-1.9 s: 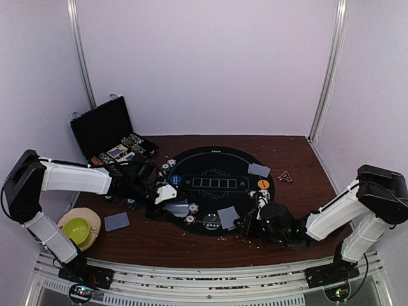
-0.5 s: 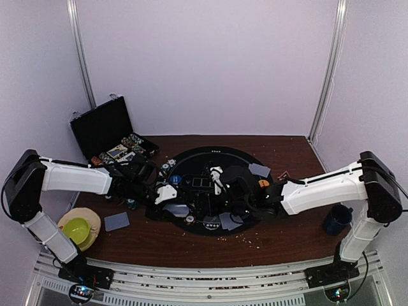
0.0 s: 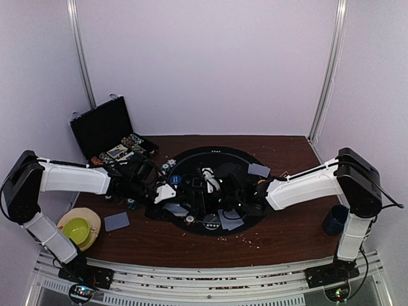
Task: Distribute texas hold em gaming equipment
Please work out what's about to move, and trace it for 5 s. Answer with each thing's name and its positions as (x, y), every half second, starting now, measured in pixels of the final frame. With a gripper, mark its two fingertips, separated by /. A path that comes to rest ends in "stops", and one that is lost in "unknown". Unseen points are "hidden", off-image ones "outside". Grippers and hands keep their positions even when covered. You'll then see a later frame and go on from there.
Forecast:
deck of blue-backed cards: (176, 209) (175, 209) (176, 208) (176, 208) (176, 208) (176, 206) (173, 201) (163, 177) stops
black four playing card: (176, 208) (175, 208) (178, 208) (183, 208) (191, 204) (205, 185) hidden hidden hidden hidden hidden
red court playing card: hidden hidden hidden hidden (176, 207) (176, 205) (173, 200) (163, 176) stops
left gripper: (181, 200)/(174, 217) (181, 200)/(174, 217) (181, 200)/(174, 217) (181, 199)/(174, 217) (182, 199)/(174, 217) (182, 196)/(173, 215) (179, 191)/(170, 209) (170, 166)/(162, 187) stops
right gripper: (180, 203)/(184, 214) (176, 207)/(179, 212) (181, 203)/(182, 207) (187, 203)/(188, 206) (195, 199)/(196, 202) (210, 177)/(211, 179) (211, 168)/(213, 170) (187, 176)/(189, 178) (186, 184)/(188, 186) (188, 186)/(191, 187) (189, 186)/(192, 188)

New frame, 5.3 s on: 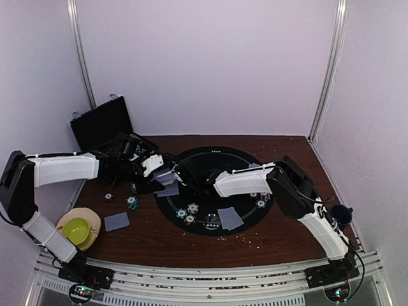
deck of blue-backed cards: (163, 177) (163, 177) (163, 178) (165, 180) (167, 188) (168, 192) stops
red court playing card: (163, 176) (163, 176) (163, 177) (165, 179) (167, 187) (168, 191) (169, 193) (175, 194) (187, 191) (217, 157) hidden
left gripper: (170, 166)/(162, 187) (170, 166)/(162, 187) (170, 167)/(163, 188) (172, 169)/(164, 190) (174, 178)/(166, 197) (175, 183)/(166, 201) stops
right gripper: (190, 186)/(193, 188) (191, 185)/(197, 188) (194, 179)/(201, 184) (201, 165)/(206, 175) (185, 166)/(189, 178) (170, 186)/(175, 195) (171, 189)/(173, 194) (176, 188)/(177, 192) (187, 183)/(189, 187) (218, 159)/(220, 161) (205, 180)/(207, 182)

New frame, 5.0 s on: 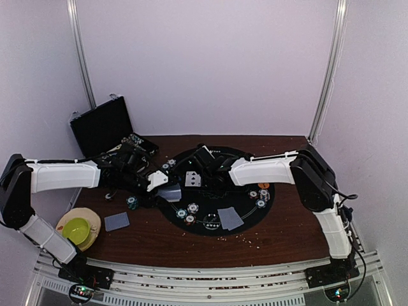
right gripper: (205, 180)/(208, 182) (199, 187)/(202, 189) (198, 189)/(200, 191) (197, 190)/(201, 191) (196, 191)/(203, 192) (195, 192)/(204, 192) (190, 170)/(199, 180) (191, 182)/(200, 192) (191, 194)/(201, 202) (192, 193)/(201, 201) (194, 189)/(203, 197)

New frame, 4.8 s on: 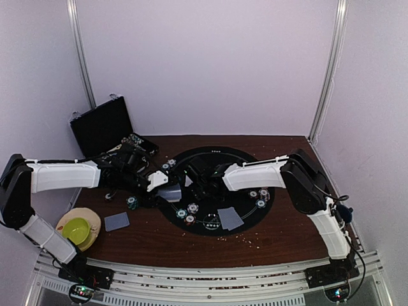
hearts number playing card: (168, 191) (168, 191) (168, 193) (168, 195) (171, 196) (178, 196) (185, 195) (193, 193) (199, 191) (214, 164) hidden
right gripper: (193, 191)/(202, 198) (196, 185)/(205, 196) (186, 188)/(192, 198) (172, 192)/(176, 200) (166, 193)/(170, 199) (175, 193)/(176, 196) (182, 190)/(183, 194) (189, 187)/(190, 190) (194, 187)/(196, 190) (213, 166)/(215, 169) (214, 173)/(216, 176)

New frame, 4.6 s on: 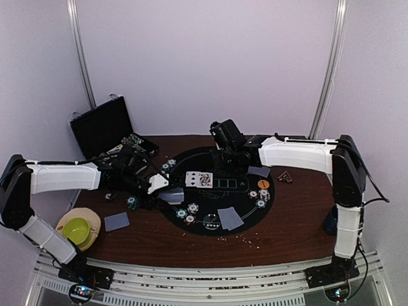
hearts number playing card: (217, 159) hidden hidden hidden hidden hidden (220, 184) stops
right gripper: (215, 163)/(217, 166) (214, 175)/(216, 177) (213, 186)/(215, 188) (212, 192)/(215, 194) (212, 192)/(219, 194) (208, 189)/(218, 193) (192, 178)/(201, 187) (189, 178)/(197, 187) (191, 182)/(199, 189) stops

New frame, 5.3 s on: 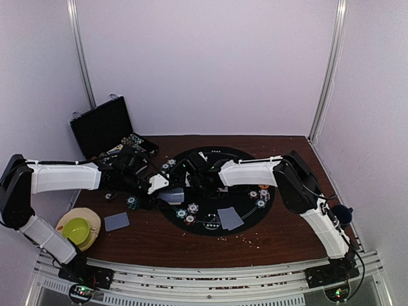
right gripper: (192, 182)/(200, 190) (197, 179)/(205, 188) (242, 161)/(244, 171) (256, 165)/(257, 174) (270, 170)/(270, 178) (271, 170)/(270, 178) (271, 171)/(271, 178) (271, 172)/(271, 179) (273, 174)/(273, 181) (274, 177)/(274, 182) (271, 177)/(271, 182)

